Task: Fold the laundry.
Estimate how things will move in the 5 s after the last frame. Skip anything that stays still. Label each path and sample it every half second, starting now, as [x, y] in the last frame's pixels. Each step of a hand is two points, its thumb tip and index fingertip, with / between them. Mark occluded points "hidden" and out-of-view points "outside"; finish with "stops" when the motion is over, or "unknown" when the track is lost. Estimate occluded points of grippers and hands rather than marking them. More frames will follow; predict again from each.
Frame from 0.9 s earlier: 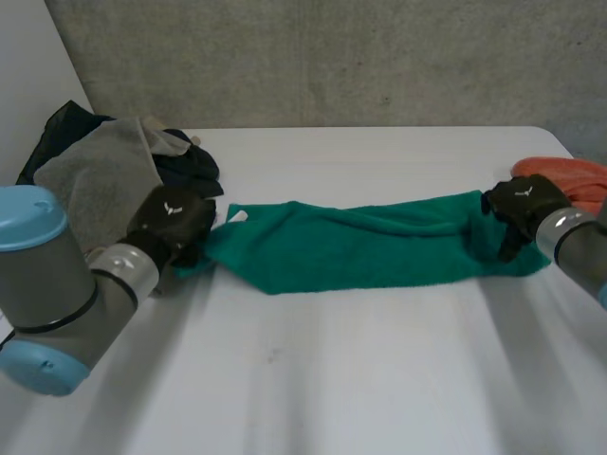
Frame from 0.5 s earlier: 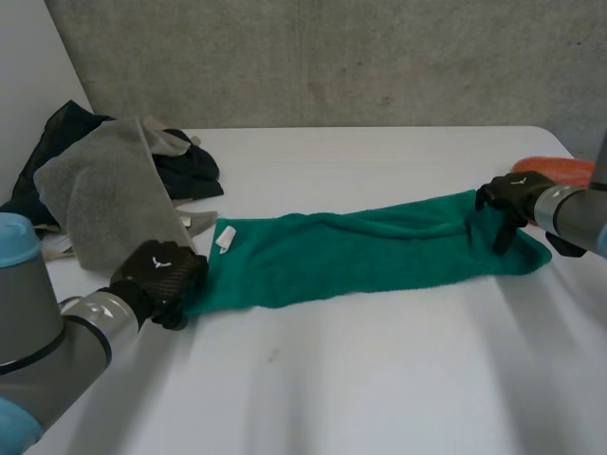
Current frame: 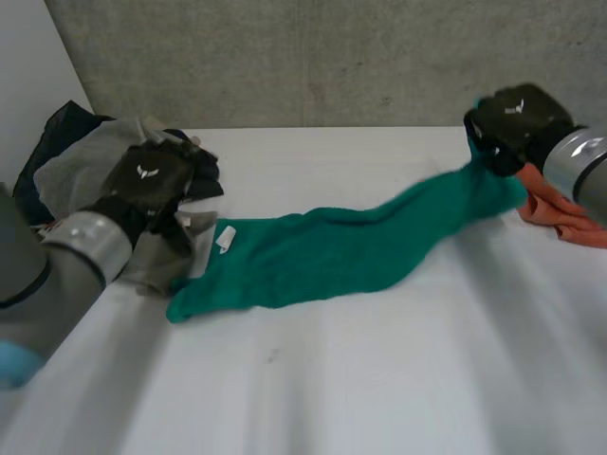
green towel: [349, 243] [365, 237] [359, 231] [373, 233] [370, 185] [325, 228] [319, 259] [320, 262] [318, 247] [318, 248] [323, 213]
left robot hand: [186, 252]/[214, 163] [269, 269]/[296, 202] [279, 251]/[305, 173] [306, 258]/[328, 195] [271, 156]/[280, 126] [228, 258]/[242, 232] [176, 283]/[197, 210] [173, 283]/[208, 216] [169, 246]/[196, 212] [140, 211]/[153, 190] [141, 196]/[152, 174]
right robot hand: [491, 165]/[473, 139] [453, 59]/[448, 40] [443, 46]/[433, 24] [448, 28]/[436, 9] [479, 21]/[474, 3] [463, 219]/[444, 193] [484, 258]/[459, 200] [486, 282]/[466, 238] [508, 254]/[492, 229] [549, 210]/[529, 191] [550, 182]/[533, 163]

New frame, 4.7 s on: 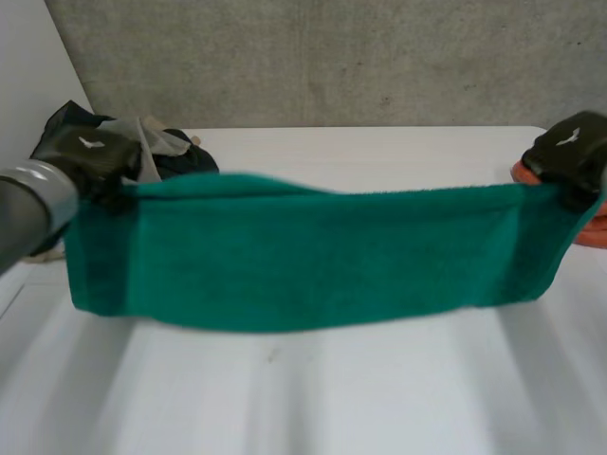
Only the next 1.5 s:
green towel: [318, 256] [327, 185] [331, 165] [329, 223]
left robot hand: [125, 205]/[135, 182] [151, 191]/[163, 169] [170, 208]/[188, 178] [179, 272]/[208, 222]
right robot hand: [565, 199]/[543, 180] [540, 171]/[527, 152] [520, 180]/[511, 161] [508, 243]/[496, 223]

